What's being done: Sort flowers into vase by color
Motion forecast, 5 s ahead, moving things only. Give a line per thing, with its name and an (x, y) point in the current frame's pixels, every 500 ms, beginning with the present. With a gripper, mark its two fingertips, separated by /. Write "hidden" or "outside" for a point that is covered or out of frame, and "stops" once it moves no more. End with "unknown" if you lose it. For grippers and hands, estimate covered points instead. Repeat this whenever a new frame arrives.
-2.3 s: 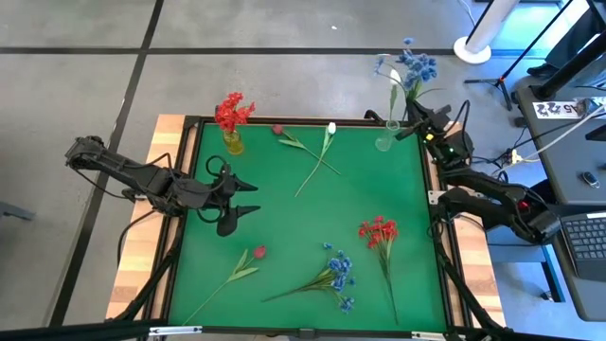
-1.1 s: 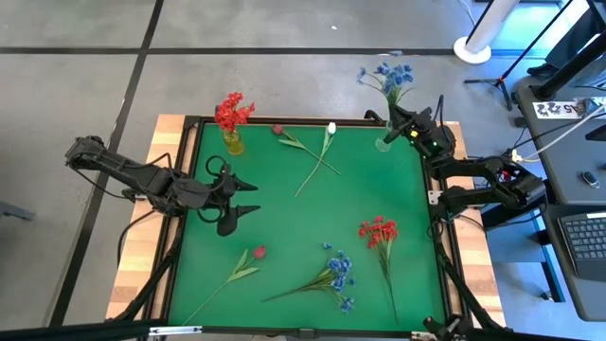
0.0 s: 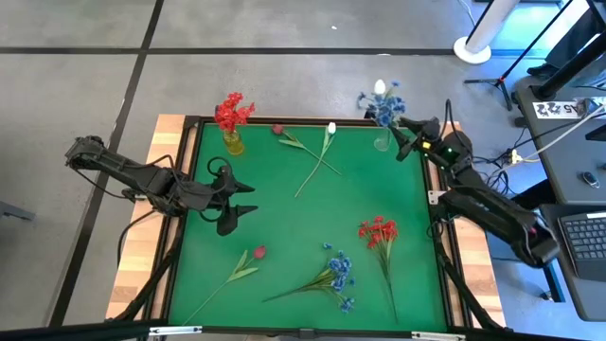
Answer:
robot's left gripper: (254, 191)/(257, 207) (255, 191)/(257, 207) (267, 200)/(268, 217) (284, 245)/(281, 261) (299, 269)/(295, 285) (289, 262)/(287, 278) (242, 244)/(245, 260) (224, 263)/(229, 277) (228, 268)/(232, 282) (228, 265)/(232, 278) (226, 263)/(227, 267)
robot's right gripper: (392, 126)/(401, 118) (391, 151)/(395, 141) (382, 170)/(383, 157) (371, 177)/(374, 165) stops

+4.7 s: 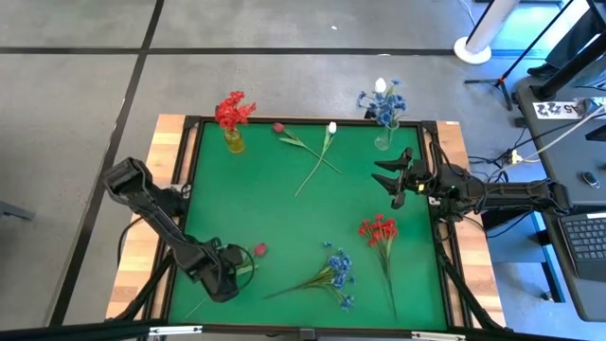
red tulip: (232, 275) (237, 267) (250, 256) (263, 245) (241, 178) (220, 129) (210, 109) (206, 102) (203, 96) (209, 96) (221, 101)
robot's left gripper: (228, 263)/(232, 275) (234, 261)/(234, 262) (255, 233)/(255, 233) (263, 232)/(263, 232) (258, 190)/(258, 190) (217, 128)/(217, 128) (210, 110)/(210, 110) (201, 104)/(201, 104) (205, 98)/(205, 98) (219, 99)/(219, 99) (223, 105)/(226, 107)

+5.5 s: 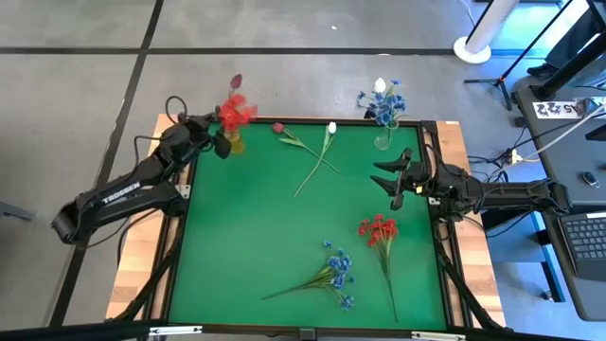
red flower bunch: (381, 250) (381, 250) (381, 250) (381, 250) (381, 250) (381, 250) (381, 250) (381, 250) (381, 250) (379, 248) (366, 219)
robot's left gripper: (216, 114)/(228, 122) (212, 118)/(224, 128) (239, 158)/(241, 172) (254, 180)/(257, 193) (278, 201)/(280, 215) (283, 200)/(286, 213) (283, 196)/(286, 210) (283, 197)/(286, 210) (282, 204)/(284, 218) (282, 207)/(284, 221) (274, 198)/(275, 214)
robot's right gripper: (371, 176)/(373, 165) (371, 176)/(373, 165) (370, 176)/(373, 165) (369, 178)/(371, 168) (364, 185)/(366, 175) (375, 186)/(380, 179) (385, 224)/(390, 219) (387, 252)/(393, 248) (381, 260)/(388, 256) (383, 259)/(385, 257) (366, 228)/(366, 228)

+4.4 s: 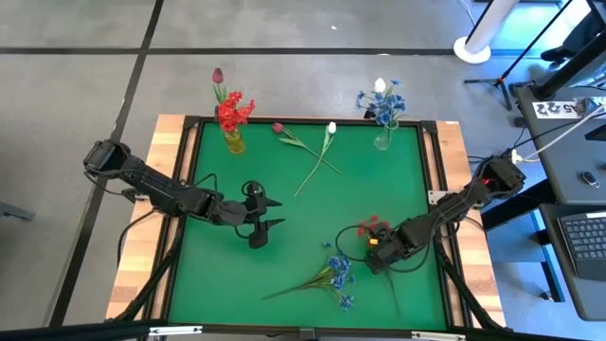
red flower bunch: (381, 250) (370, 231) (350, 183) (332, 163) (318, 160) (295, 164) (293, 165) (291, 165) (289, 166) (251, 137) (210, 110)
robot's left gripper: (282, 206)/(284, 220) (279, 201)/(280, 216) (264, 198)/(261, 215) (289, 200)/(288, 216) (295, 178)/(296, 192) (296, 185)/(295, 199) (291, 184)/(290, 195) (290, 187)/(290, 191) (287, 186)/(287, 186) (264, 165)/(264, 165) (226, 130)/(226, 130)
robot's right gripper: (381, 261)/(386, 257) (370, 239)/(370, 239) (345, 195)/(345, 194) (317, 179)/(317, 178) (315, 173)/(315, 173) (287, 178)/(287, 178) (285, 183)/(285, 183) (285, 181)/(285, 180) (289, 191)/(289, 177) (302, 192)/(303, 169) (305, 195)/(307, 176)

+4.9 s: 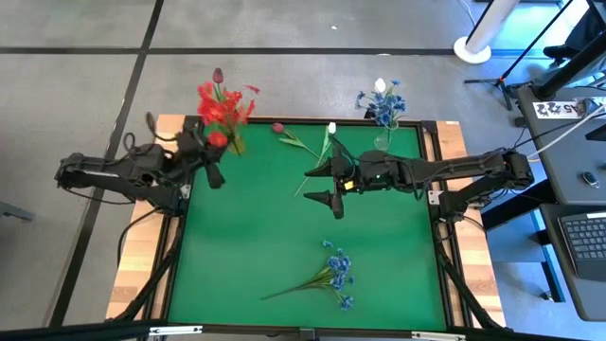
red flower bunch: (219, 114) (177, 98) (185, 92) (205, 89) (213, 92) (220, 96) (213, 104) (213, 111) (214, 119) stops
robot's left gripper: (234, 137)/(234, 137) (200, 110)/(200, 110) (203, 103)/(203, 103) (215, 104)/(215, 104) (224, 106)/(224, 106) (225, 113)/(225, 113) (222, 121)/(222, 121) (221, 123)/(229, 128) (215, 118)/(225, 125) (203, 118)/(213, 124) (185, 107)/(195, 114)
robot's right gripper: (304, 195)/(306, 176) (305, 195)/(306, 176) (307, 199)/(307, 181) (309, 201)/(309, 183) (304, 206)/(305, 188) stops

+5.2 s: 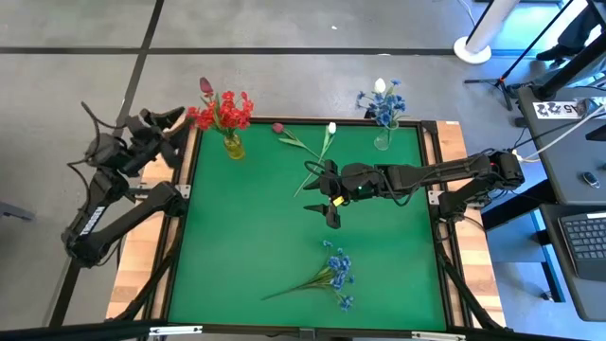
robot's left gripper: (184, 109)/(192, 119) (208, 126)/(210, 139) (251, 141)/(251, 156) (270, 174)/(270, 189) (276, 215)/(275, 230) (278, 206)/(280, 221) stops
robot's right gripper: (304, 207)/(304, 189) (317, 194)/(320, 177) (323, 189)/(328, 172) (336, 193)/(342, 178) (342, 210)/(348, 196) (325, 173)/(337, 165) (323, 152)/(335, 149) (320, 145)/(332, 143) (322, 151)/(335, 148) (326, 152)/(333, 150) (326, 155)/(329, 154)

